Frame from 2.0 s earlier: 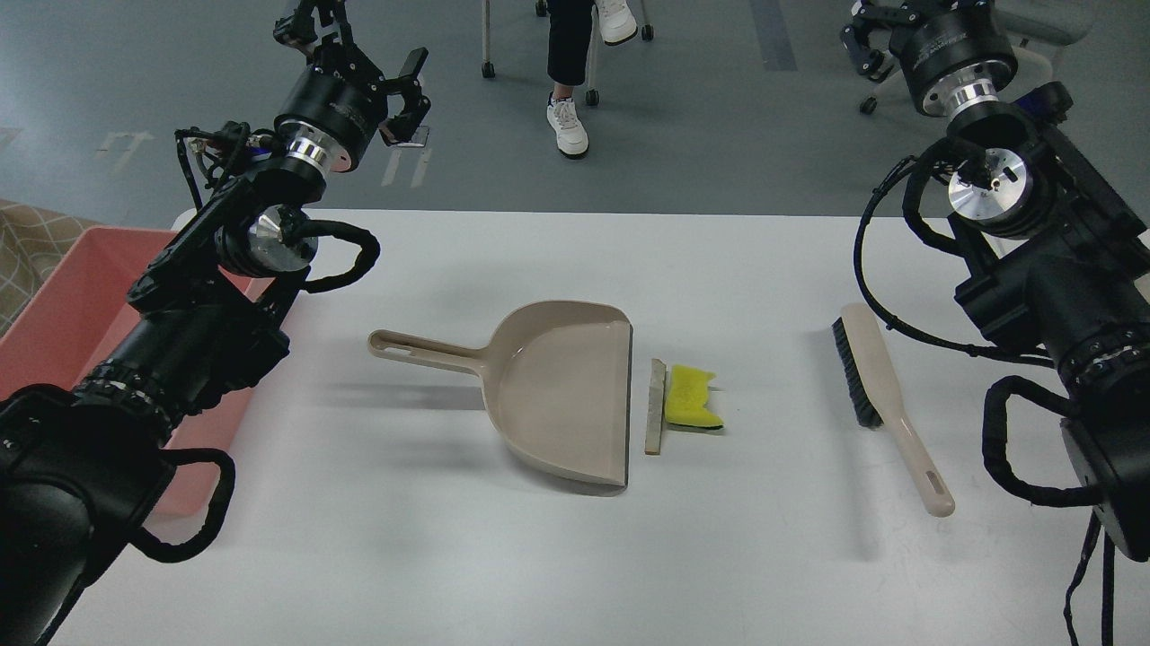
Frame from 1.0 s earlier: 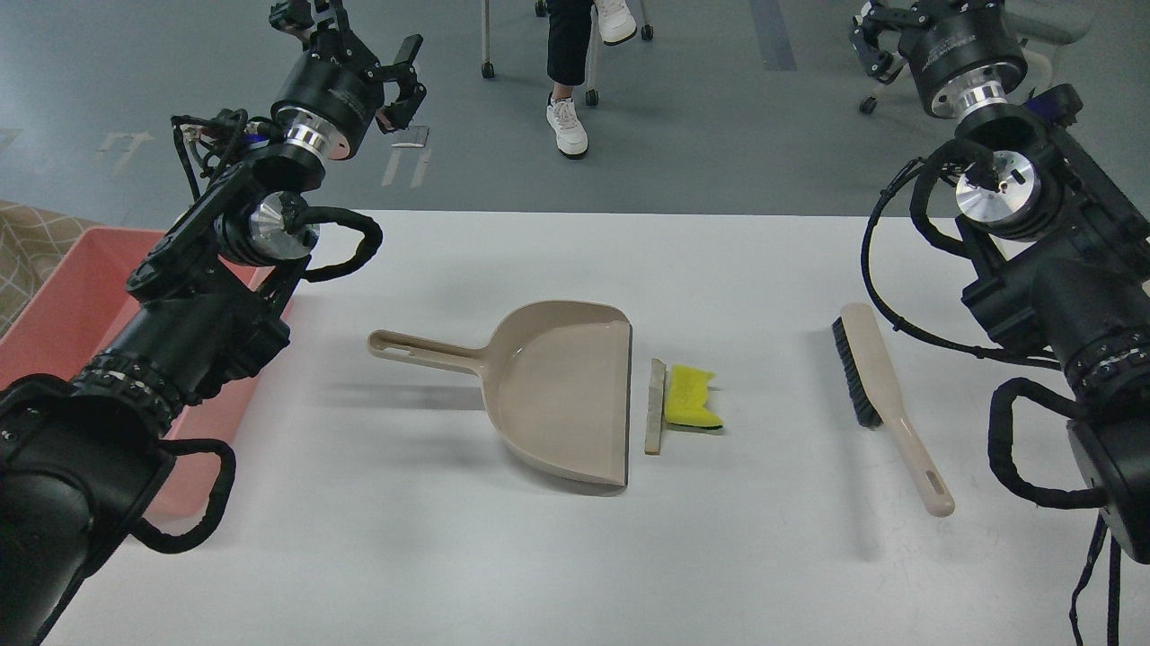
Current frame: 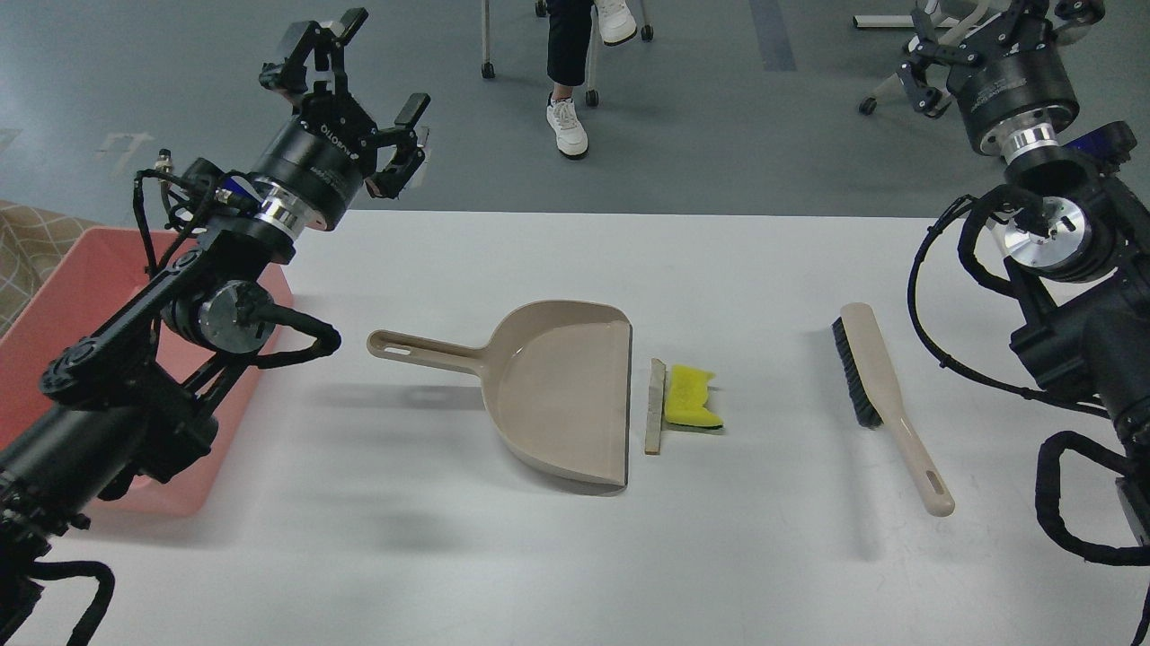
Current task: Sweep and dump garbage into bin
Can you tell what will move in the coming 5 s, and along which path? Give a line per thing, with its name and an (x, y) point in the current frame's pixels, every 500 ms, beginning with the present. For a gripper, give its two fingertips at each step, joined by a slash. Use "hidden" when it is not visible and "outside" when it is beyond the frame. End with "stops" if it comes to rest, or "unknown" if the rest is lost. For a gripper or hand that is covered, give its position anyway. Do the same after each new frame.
robot's left gripper: (360, 15)/(419, 91) (325, 195)/(373, 259) (343, 284)/(372, 338) (370, 331)/(386, 375) (415, 336)/(423, 374) (430, 326)/(435, 365) (444, 320)/(448, 359) (432, 319)/(436, 363) (425, 308)/(429, 354) stops
robot's right gripper: outside/(925, 7) outside/(910, 34) outside/(922, 44) outside/(922, 52) outside/(926, 52) outside/(928, 54) outside/(927, 53) outside/(937, 54) stops

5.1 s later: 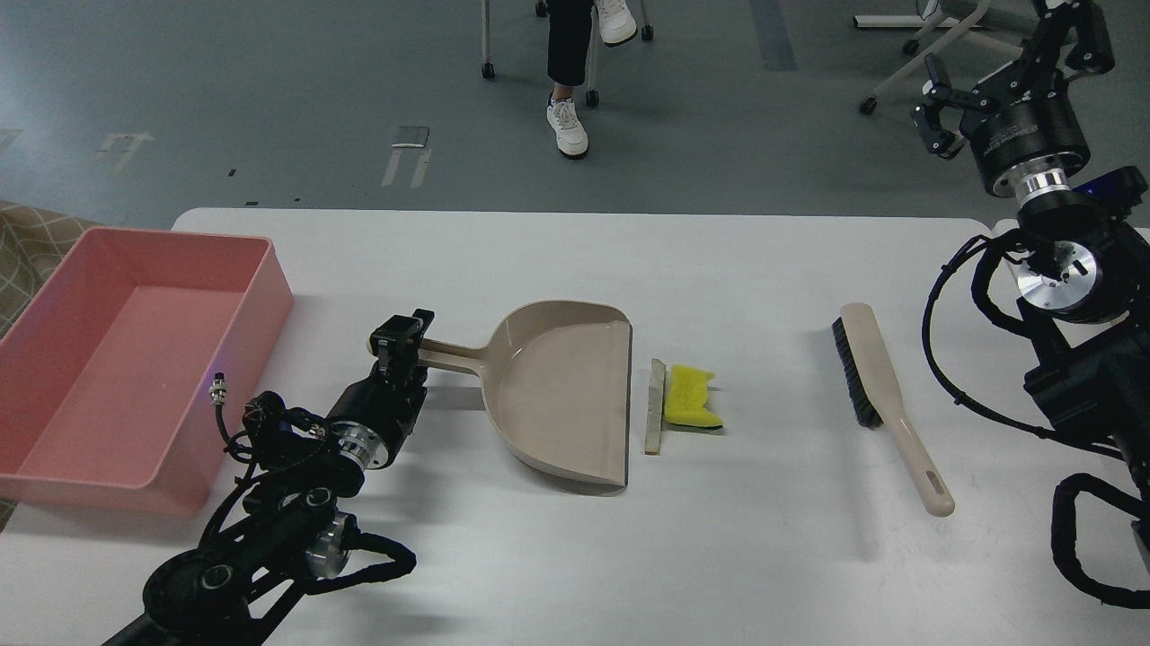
beige dustpan: (543, 386) (548, 373) (553, 350) (534, 334) (523, 321) (535, 322) (551, 330) (547, 335) (540, 331) stops
triangular bread slice: (656, 406) (656, 406) (652, 404) (636, 402) (631, 402) hidden hidden hidden (631, 402) stops
robot's left gripper: (425, 314)/(428, 345) (426, 320)/(428, 335) (427, 324)/(428, 331) (410, 294)/(410, 295) (381, 265)/(381, 265) (411, 261)/(411, 261) (418, 275)/(418, 275) (416, 276)/(416, 276) (403, 271)/(403, 271) stops
robot's right gripper: outside/(939, 54) outside/(939, 54) outside/(939, 54) outside/(951, 52) outside/(999, 47) (931, 88)/(963, 130) (925, 240)/(980, 248) (956, 376)/(1022, 379) (879, 422)/(938, 428) (874, 437)/(925, 444) (885, 441)/(912, 445)

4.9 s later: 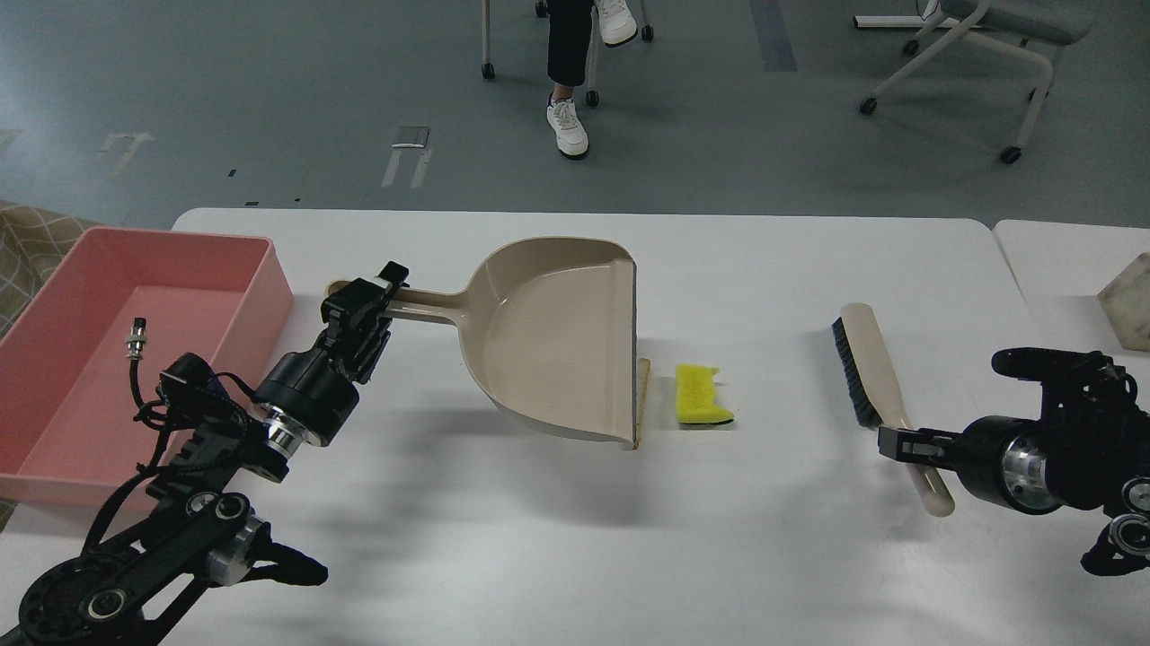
beige dustpan: (534, 332) (528, 327) (505, 337) (473, 373) (482, 409) (490, 408) (498, 406) (501, 406) (500, 404) (496, 398) (497, 393)
beige hand brush: (884, 393) (893, 389) (882, 370) (808, 375) (798, 379) (789, 388) (779, 398) (719, 403) (638, 391) (619, 356) (802, 330)
yellow sponge piece: (701, 397) (701, 397) (701, 397) (701, 397) (701, 397) (701, 397) (701, 397) (652, 394) (579, 384) (530, 369) (551, 363)
triangular bread slice: (631, 402) (631, 402) (631, 402) (631, 402) (631, 402) (631, 402) (631, 402) (603, 399) (535, 391) (490, 383) (493, 376)
robot's left gripper: (400, 276)/(400, 276) (394, 272)/(394, 272) (370, 276)/(370, 276) (353, 312)/(353, 312) (367, 346)/(367, 346) (369, 344)/(369, 344) (386, 337)/(386, 337) (388, 335)/(388, 335) (380, 329)/(380, 329) stops
robot's right gripper: (882, 440)/(913, 444) (898, 442)/(898, 442) (886, 422)/(886, 422) (811, 427)/(811, 427) (808, 429)/(808, 429) (800, 441)/(800, 441) (790, 451)/(790, 451) (734, 454)/(734, 454) (640, 445)/(640, 445) (619, 400)/(619, 400) (827, 381)/(827, 381)

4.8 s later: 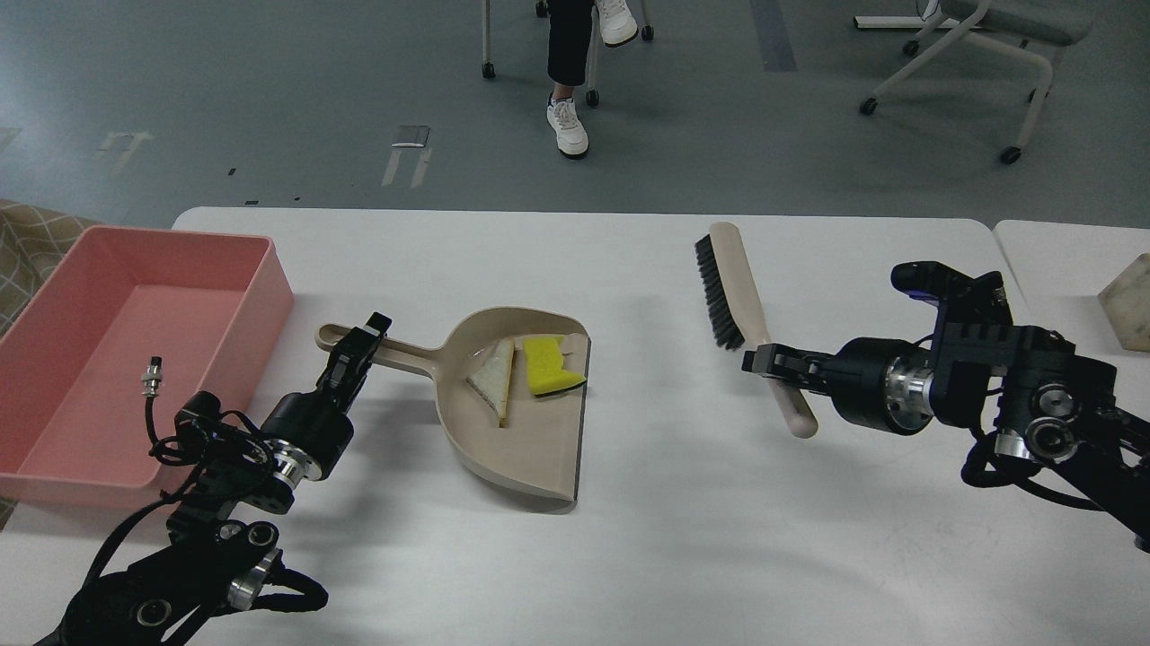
beige dustpan: (498, 397) (496, 388) (495, 383) (494, 379) (493, 366) (492, 351) (491, 329) (460, 286) (399, 241) (312, 203) (187, 218)
beige hand brush: (746, 314) (896, 357) (915, 378) (932, 400) (936, 405) (943, 408) stops
yellow sponge piece: (552, 366) (550, 357) (549, 353) (548, 350) (549, 338) (549, 323) (553, 301) (524, 251) (458, 202) (363, 164) (233, 184)
triangular bread slice: (494, 379) (492, 371) (490, 368) (489, 364) (488, 353) (487, 339) (489, 318) (461, 275) (401, 237) (314, 208) (203, 222)
robot's left gripper: (380, 325)/(380, 325) (379, 321)/(379, 321) (380, 313)/(380, 313) (378, 313)/(378, 313) (375, 310)/(375, 310) (372, 288)/(372, 288) (367, 266)/(367, 266) (333, 232)/(333, 232) (253, 185)/(253, 185) (161, 176)/(161, 176) (27, 210)/(27, 210)
robot's right gripper: (758, 368)/(758, 368) (903, 409)/(903, 409) (934, 436)/(935, 436) (918, 439)/(964, 453) (923, 398)/(996, 424) (908, 277)/(965, 320) (873, 182)/(882, 253) (905, 203)/(895, 279) (956, 181)/(905, 256) (1041, 139)/(951, 202) (1039, 139)/(949, 203)

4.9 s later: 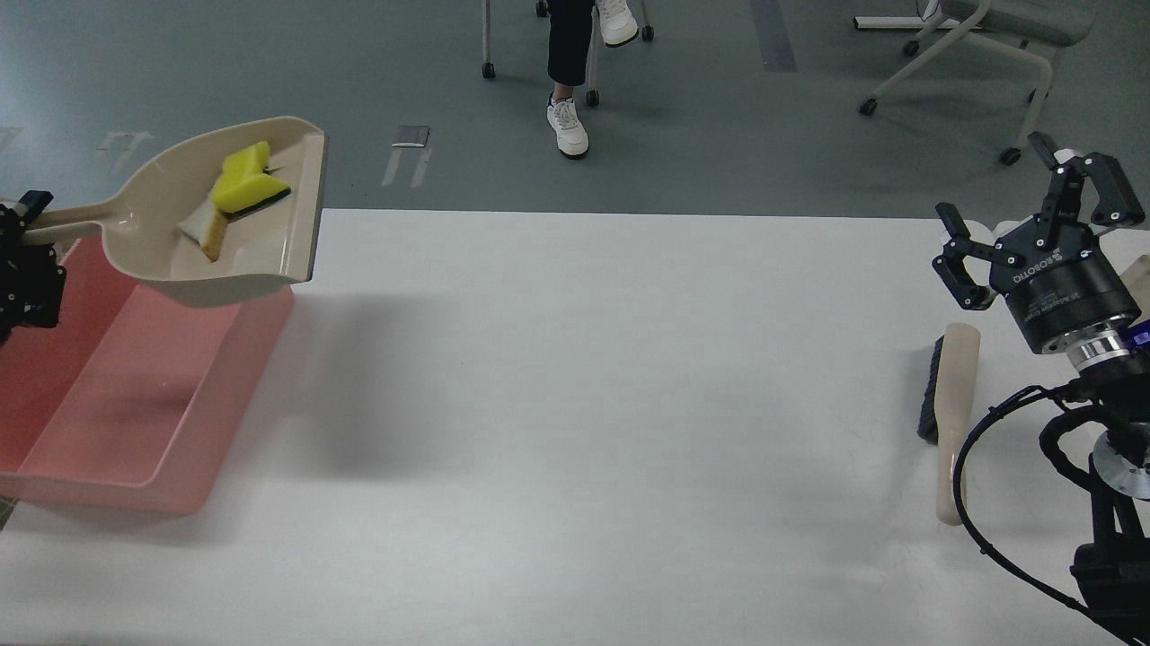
beige dustpan: (199, 214) (127, 240) (54, 267) (0, 293) (20, 321) (36, 335) (25, 302) (5, 284) (59, 219) (181, 202) (314, 268)
yellow sponge piece: (248, 179) (158, 208) (68, 237) (7, 262) (52, 283) (128, 298) (203, 321) (218, 328) stops
triangular bread slice: (203, 222) hidden hidden hidden (0, 316) (34, 323) (64, 288) (177, 295) (214, 307) stops
robot's left gripper: (49, 204)/(49, 204) outside outside outside outside outside outside outside outside (32, 94)/(32, 94) (149, 183)/(149, 183)
robot's right gripper: (1040, 137)/(949, 200) (1035, 139)/(945, 203) (1028, 139)/(939, 203) (1029, 139)/(940, 203) (1029, 145)/(941, 208) (1028, 159)/(941, 221) (1028, 167)/(941, 228) (1032, 177)/(946, 237) (1045, 181)/(957, 241) (1118, 148)/(1017, 208) (1143, 40)/(1028, 110)

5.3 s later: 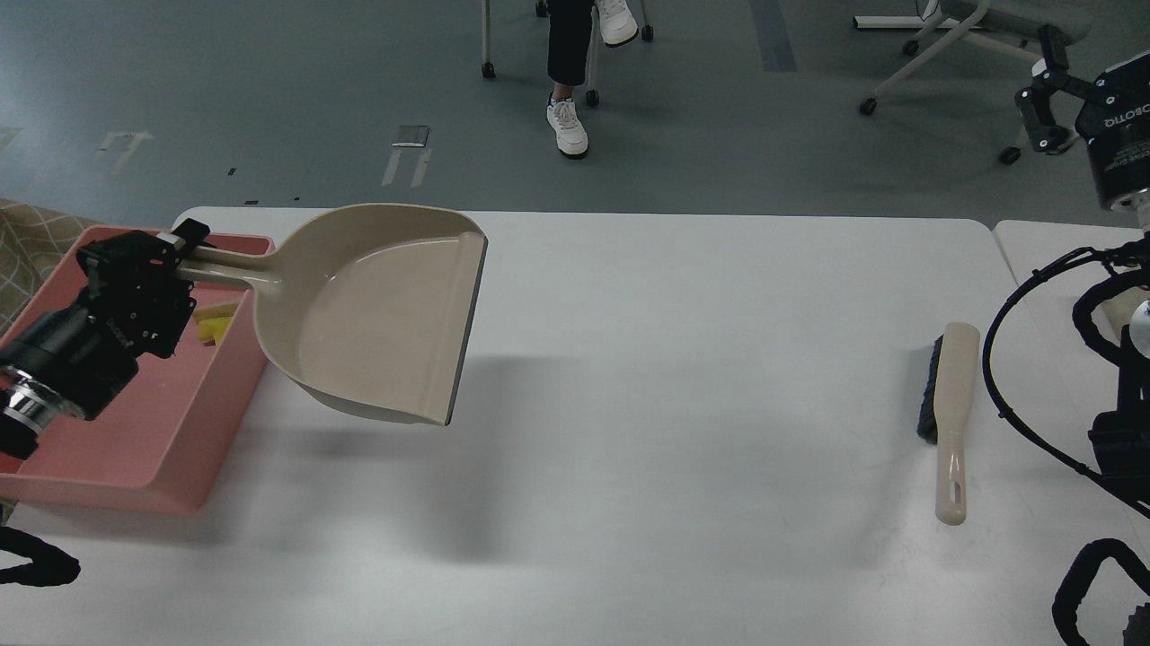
beige dustpan: (352, 305) (413, 348) (477, 390) (520, 380) (525, 374) (530, 368) (537, 370) (535, 376) (531, 380) (519, 379) (516, 379)
robot's left gripper: (194, 232)/(194, 232) (316, 324)/(316, 324) (334, 319)/(334, 319) (393, 308)/(393, 308) (418, 312)/(418, 312) (417, 310)/(417, 310) (415, 318)/(415, 318) (413, 312)/(411, 330) (407, 307)/(403, 337) (376, 305)/(370, 337) (375, 312)/(368, 344)
robot's right gripper: outside/(1054, 31) outside outside outside outside outside outside outside outside stops

